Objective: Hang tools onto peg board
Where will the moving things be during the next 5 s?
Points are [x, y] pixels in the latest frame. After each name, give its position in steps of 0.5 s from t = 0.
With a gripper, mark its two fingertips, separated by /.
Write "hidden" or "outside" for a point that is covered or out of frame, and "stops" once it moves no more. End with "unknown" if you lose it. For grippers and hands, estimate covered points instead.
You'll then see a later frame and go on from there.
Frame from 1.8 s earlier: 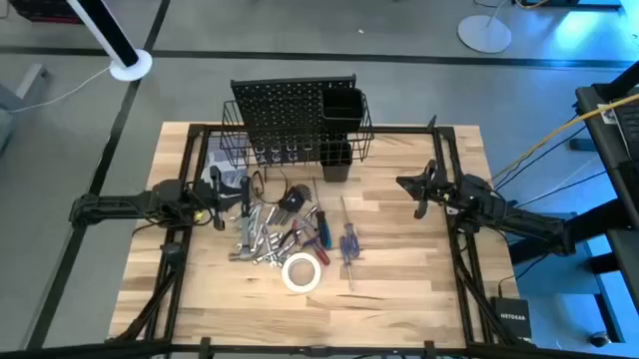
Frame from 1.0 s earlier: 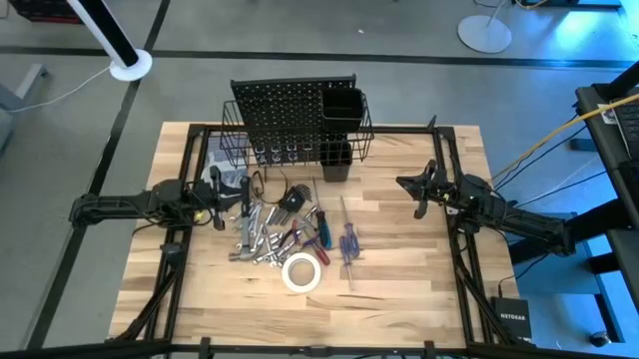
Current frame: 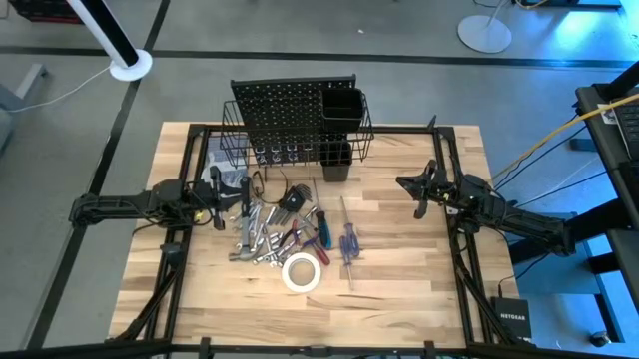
robot's left gripper: [248, 192]/[249, 195] [248, 192]/[249, 195] [248, 192]/[249, 195] [248, 193]/[248, 195] [253, 212]/[253, 213] [274, 225]/[274, 225] [279, 224]/[279, 224] [279, 224]/[279, 224] [279, 224]/[279, 224] [279, 224]/[279, 224] [291, 220]/[292, 230]
robot's right gripper: [396, 180]/[396, 179] [396, 180]/[396, 179] [395, 183]/[396, 181] [397, 180]/[397, 179] [391, 187]/[390, 186] [373, 202]/[373, 201] [356, 230]/[357, 227] [349, 232]/[357, 222] [351, 232]/[358, 222] [366, 229]/[367, 222] [349, 228]/[348, 220]

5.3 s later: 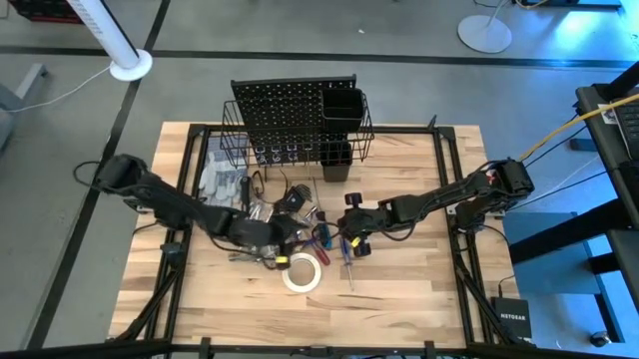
large blue screwdriver: hidden hidden hidden hidden [329, 225] [325, 214] [328, 212] [331, 210] [326, 203] [313, 187] [305, 180]
robot's left gripper: [311, 227]/[312, 239] [318, 220]/[318, 231] [320, 223]/[319, 228] [316, 227]/[316, 227] [297, 228]/[297, 229] [286, 222]/[287, 222] [295, 222]/[295, 223] [296, 220]/[296, 225] [273, 203]/[277, 213] [270, 207]/[274, 216] [271, 210]/[275, 219]
robot's right gripper: [340, 231]/[339, 222] [338, 231]/[337, 223] [337, 231]/[335, 223] [342, 231]/[340, 217] [356, 226]/[355, 207] [350, 216]/[350, 197] [331, 217]/[329, 196] [323, 218]/[323, 207] [326, 197]/[331, 188] [298, 182]/[304, 175] [296, 172]/[302, 165]

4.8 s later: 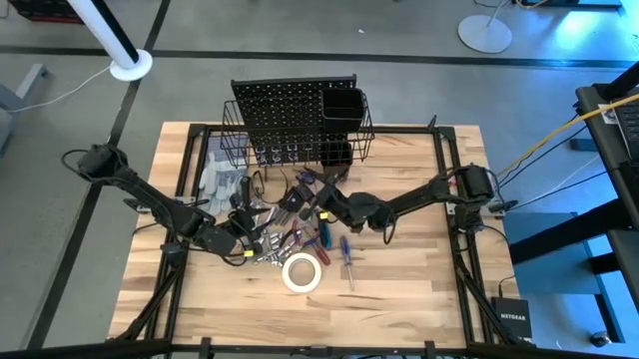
large blue screwdriver: [306, 178] [304, 183] [302, 187] [300, 191] [298, 184] [297, 178] [297, 171] [298, 163] [298, 161] [297, 160] [293, 158]
robot's left gripper: [271, 210]/[275, 219] [271, 197]/[275, 205] [272, 175]/[278, 182] [287, 190]/[291, 198] [277, 199]/[280, 207] stops
robot's right gripper: [296, 174]/[302, 167] [295, 175]/[301, 168] [290, 191]/[296, 183] [290, 190]/[295, 182] [292, 174]/[298, 167] [287, 175]/[291, 167] [289, 165]/[294, 157] [293, 157]/[299, 150] [290, 154]/[297, 147] [288, 153]/[294, 147] [282, 155]/[288, 148]

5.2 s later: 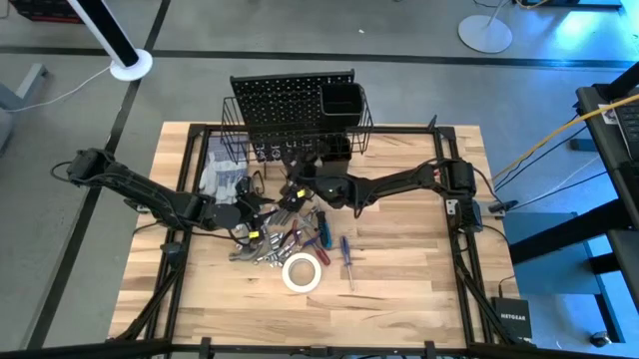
robot's left gripper: [275, 201]/[278, 210] [275, 201]/[278, 210] [275, 201]/[278, 210] [275, 201]/[278, 210] [275, 201]/[278, 210] [274, 202]/[277, 210] [274, 207]/[277, 217] [276, 217]/[280, 229] [314, 227]/[314, 239] [341, 240]/[343, 252] [341, 238]/[346, 248]
robot's right gripper: [281, 154]/[287, 147] [282, 155]/[288, 148] [284, 155]/[289, 148] [285, 156]/[292, 148] [283, 157]/[294, 146] [281, 175]/[289, 162] [288, 202]/[290, 186] [334, 243]/[333, 227] [350, 254]/[354, 240] [363, 258]/[371, 246] [356, 266]/[364, 255]

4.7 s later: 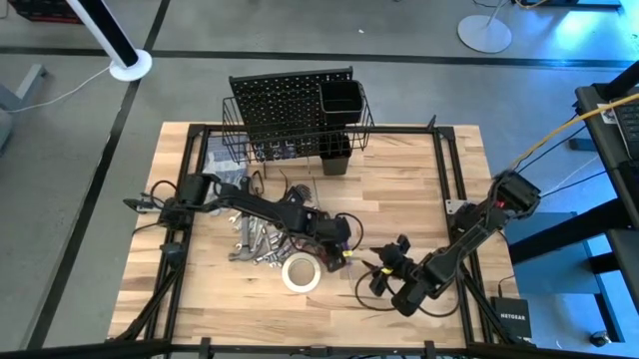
small blue screwdriver: [346, 257] hidden hidden hidden hidden hidden [339, 253] [305, 238] [290, 219] [272, 194] [269, 174]
robot's left gripper: [340, 242]/[343, 252] [347, 239]/[351, 249] [347, 242]/[351, 252] [346, 253]/[349, 264] [347, 249]/[349, 260] [347, 249]/[347, 254] [344, 246]/[343, 252] [298, 236]/[297, 242] [285, 215]/[286, 220] [274, 184]/[276, 190] [273, 167]/[275, 172]
robot's right gripper: [362, 260]/[370, 249] [352, 270]/[360, 259] [345, 266]/[352, 255] [344, 266]/[352, 255] [345, 267]/[352, 255] [352, 279]/[357, 266] [358, 274]/[363, 260] [333, 251]/[339, 236] [328, 248]/[334, 233] [333, 246]/[339, 232] [334, 246]/[340, 232]

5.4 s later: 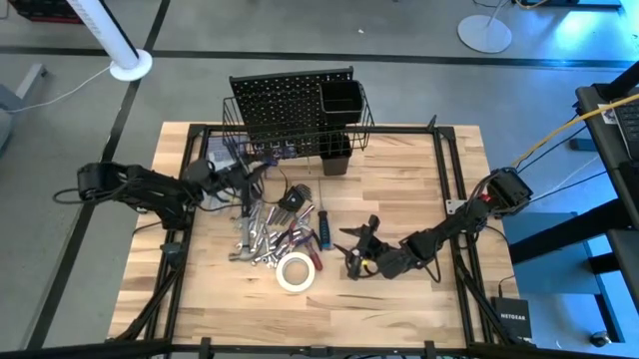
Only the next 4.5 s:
small blue screwdriver: [269, 164] [266, 159] [265, 154] [267, 149] [269, 147] [270, 148] [270, 150] [273, 150] [277, 151] [279, 155]
robot's left gripper: [271, 155]/[274, 160] [269, 149]/[271, 154] [267, 146]/[270, 150] [267, 142]/[270, 146] [273, 143]/[276, 147] [273, 140]/[275, 144] [276, 142]/[279, 146] [275, 142]/[278, 146] [280, 151]/[282, 156] [281, 153]/[283, 157]
robot's right gripper: [333, 243]/[340, 229] [333, 243]/[340, 230] [333, 243]/[340, 230] [333, 244]/[339, 231] [333, 246]/[339, 232] [333, 246]/[339, 232] [333, 246]/[339, 232] [333, 246]/[339, 232] [326, 242]/[332, 228] [311, 190]/[316, 183]

